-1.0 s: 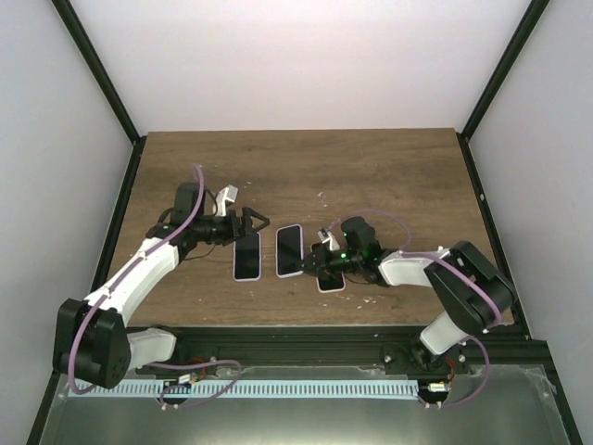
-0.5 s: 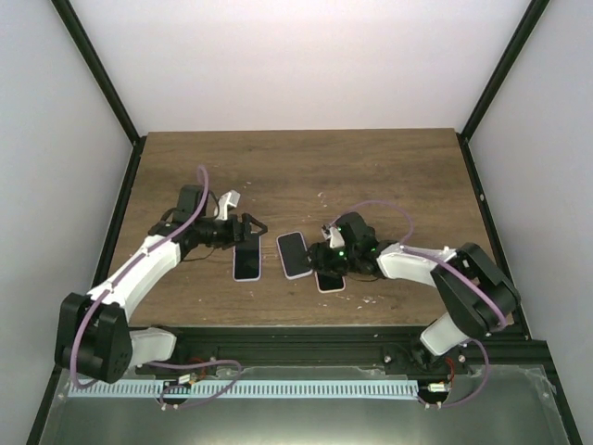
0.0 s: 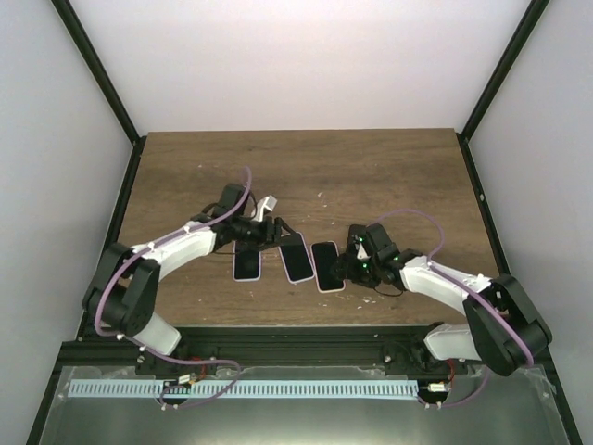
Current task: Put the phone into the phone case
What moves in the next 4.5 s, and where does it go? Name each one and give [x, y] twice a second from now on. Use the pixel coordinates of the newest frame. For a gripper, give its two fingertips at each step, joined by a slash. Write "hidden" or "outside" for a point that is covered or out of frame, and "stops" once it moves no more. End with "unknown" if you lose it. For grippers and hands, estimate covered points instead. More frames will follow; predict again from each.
phone in lavender case: [296, 258] [290, 254] [284, 252] stops
phone in pink case: [327, 267] [318, 265] [312, 264] stops
robot's left gripper: [284, 241]/[297, 236] [290, 264]/[300, 258] [291, 267]/[299, 262] [286, 241]/[290, 239] [277, 240]/[281, 238] [278, 241]/[281, 239] [272, 238]/[278, 235] [240, 221]/[263, 217] [196, 199]/[230, 199] [198, 205]/[228, 207]
robot's right gripper: [331, 270]/[351, 276] [320, 265]/[337, 272] [314, 262]/[325, 270] [314, 237]/[315, 237] [301, 242]/[301, 242] [299, 244]/[299, 244] [313, 237]/[314, 237] [320, 216]/[345, 219] [344, 199]/[376, 202] [356, 195]/[387, 199]

